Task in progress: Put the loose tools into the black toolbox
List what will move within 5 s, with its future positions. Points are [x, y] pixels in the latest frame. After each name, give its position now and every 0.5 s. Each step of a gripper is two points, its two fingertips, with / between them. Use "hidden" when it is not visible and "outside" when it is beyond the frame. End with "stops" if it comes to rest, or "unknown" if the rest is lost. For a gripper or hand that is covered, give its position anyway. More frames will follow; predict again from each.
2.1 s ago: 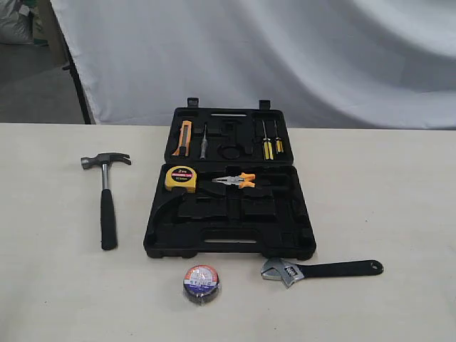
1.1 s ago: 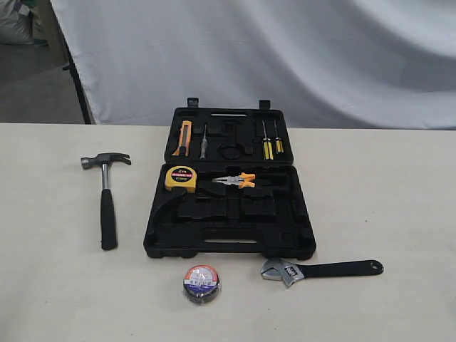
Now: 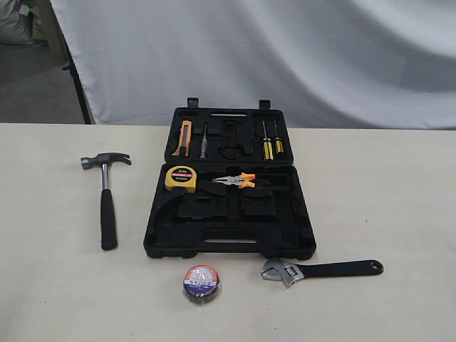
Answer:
roll of electrical tape: [202, 284] [202, 284] [202, 284] [202, 284] [202, 284] [202, 284] hidden [195, 275] [198, 233] [229, 191] hidden
robot's right gripper: outside outside outside [406, 295]/[406, 295] [248, 325]/[272, 311] [170, 312]/[214, 271] [175, 311]/[213, 274] [178, 291]/[209, 263] [170, 266]/[202, 239] [216, 210]/[247, 195] [208, 174]/[238, 163]

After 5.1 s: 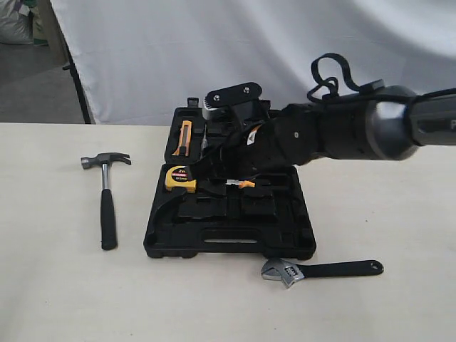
robot's right gripper: [203, 171]/[232, 160] [209, 164]/[236, 157] [215, 143]/[240, 140] [221, 150]/[244, 147] [223, 150]/[247, 147] [224, 141]/[248, 139] [225, 147]/[248, 141] [221, 149]/[244, 141] [224, 147]/[247, 141] stops

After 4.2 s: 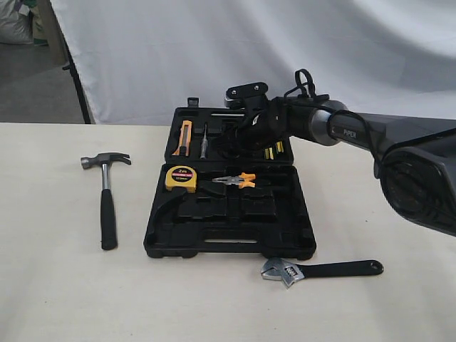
robot's right gripper: [224, 147]/[247, 141] [228, 144]/[251, 137] [219, 148]/[242, 141] [216, 149]/[241, 142] [215, 152]/[250, 145] [249, 133]/[249, 133] [234, 138]/[234, 138] [228, 113]/[228, 113] [288, 130]/[288, 130] [291, 244]/[294, 240] [282, 287]/[302, 257]

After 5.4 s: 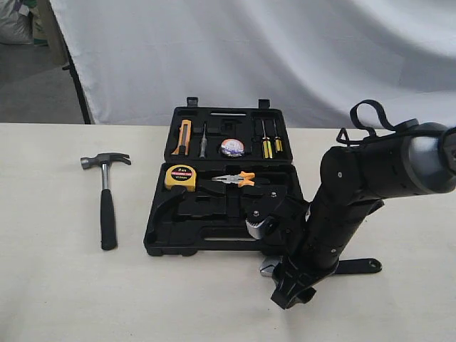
adjustable wrench with black handle: [319, 269] [318, 265] [319, 264] [316, 283] [289, 313] [242, 313] [240, 312] [240, 312] [240, 312] [236, 319] [245, 288]
robot's right gripper: [285, 301]/[303, 271] [279, 279]/[296, 249] [277, 281]/[294, 252] [293, 307]/[306, 282] [239, 328]/[258, 306] [185, 320]/[207, 298] [198, 283]/[199, 282] [198, 274]/[218, 263] [172, 323]/[201, 282] [176, 338]/[189, 307] [189, 285]/[202, 257]

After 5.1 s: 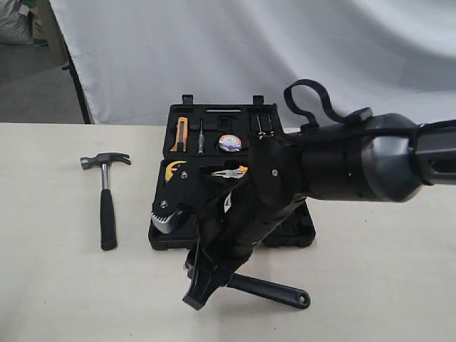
adjustable wrench with black handle: [246, 284] [243, 254] [240, 235] [239, 232] [239, 232] [239, 232] [241, 229] [244, 201] [242, 190] stops
robot's right gripper: [194, 278]/[207, 250] [214, 250]/[229, 228] [199, 217]/[214, 197] [204, 202]/[204, 202] [194, 193]/[218, 171] [186, 225]/[216, 204] [192, 221]/[212, 208] [203, 196]/[218, 179] [198, 193]/[209, 174] [196, 193]/[206, 174] [193, 193]/[207, 172]

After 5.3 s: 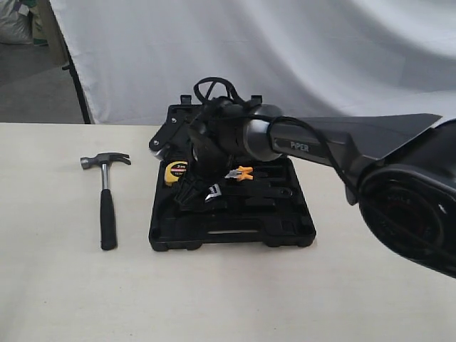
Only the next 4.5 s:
robot's right gripper: [196, 190]/[216, 162] [200, 177]/[200, 177] [210, 169]/[210, 169] [204, 184]/[204, 184] [211, 154]/[211, 154] [229, 187]/[229, 187] [230, 177]/[230, 177] [240, 190]/[241, 190] [187, 182]/[187, 182] [91, 226]/[132, 202]

